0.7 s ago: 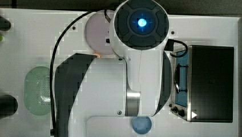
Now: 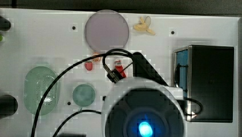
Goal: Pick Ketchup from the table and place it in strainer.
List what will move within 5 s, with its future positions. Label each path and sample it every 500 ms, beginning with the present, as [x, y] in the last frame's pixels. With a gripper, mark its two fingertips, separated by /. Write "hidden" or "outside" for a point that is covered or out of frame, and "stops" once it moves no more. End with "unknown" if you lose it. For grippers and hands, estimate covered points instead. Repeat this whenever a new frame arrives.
red ketchup bottle: [121, 75] hidden hidden hidden [121, 75] [120, 76] [121, 74] [118, 76] [97, 80] [67, 83] [44, 85]
gripper: [138, 101]/[119, 78] [132, 81]/[115, 70] [132, 79]/[113, 78] [131, 77]/[114, 79] [131, 79]/[115, 81] [128, 83]/[117, 84] [131, 80]/[119, 82] [131, 84]/[116, 86] [105, 82]/[89, 85] [75, 85]/[59, 87] [45, 93]/[30, 93]

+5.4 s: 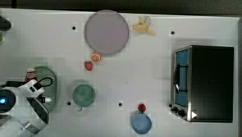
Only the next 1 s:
red ketchup bottle: [34, 90] [39, 90] [45, 91]
gripper: [40, 99]/[26, 99] [46, 99]/[28, 98] [48, 91]/[29, 87]

